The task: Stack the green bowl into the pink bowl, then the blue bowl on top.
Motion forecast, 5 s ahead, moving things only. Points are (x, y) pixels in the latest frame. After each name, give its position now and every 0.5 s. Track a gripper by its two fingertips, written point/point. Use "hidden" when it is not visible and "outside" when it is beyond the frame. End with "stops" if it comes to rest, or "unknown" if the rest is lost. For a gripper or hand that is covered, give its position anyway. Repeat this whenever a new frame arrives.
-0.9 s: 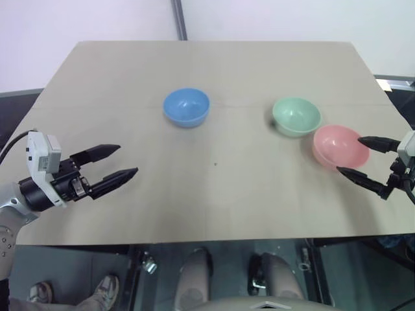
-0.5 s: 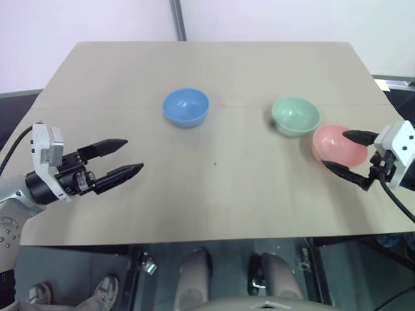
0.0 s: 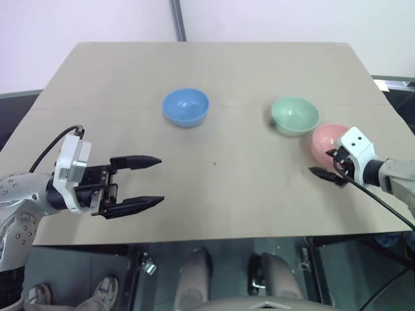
pink bowl: (338, 147) (316, 150) (263, 150) (250, 149) (243, 149) (244, 149) (246, 150) (253, 148) stops
green bowl: (296, 117) (293, 115) (293, 115) (293, 115) (285, 113) (289, 100) (239, 150) (252, 146) stops
blue bowl: (186, 108) (186, 108) (186, 108) (186, 108) (177, 109) (179, 108) (182, 108) (188, 107) (182, 106) (239, 93) (244, 112)
left gripper: (162, 161)/(165, 198) (160, 170)/(163, 207) (158, 172)/(163, 208) (154, 173)/(160, 208) (160, 168)/(165, 203) (161, 175)/(167, 211) (154, 143)/(169, 171) (147, 108)/(163, 126) (184, 111)/(182, 127) (226, 114)/(230, 124) (199, 124)/(209, 141)
right gripper: (326, 152)/(309, 168) (314, 163)/(300, 169) (255, 166)/(250, 176) (245, 119)/(234, 149) (289, 122)/(283, 144) (284, 117)/(278, 126) (231, 144)/(231, 164) (260, 118)/(250, 144) (285, 128)/(272, 152) (297, 126)/(281, 148) (301, 136)/(285, 158)

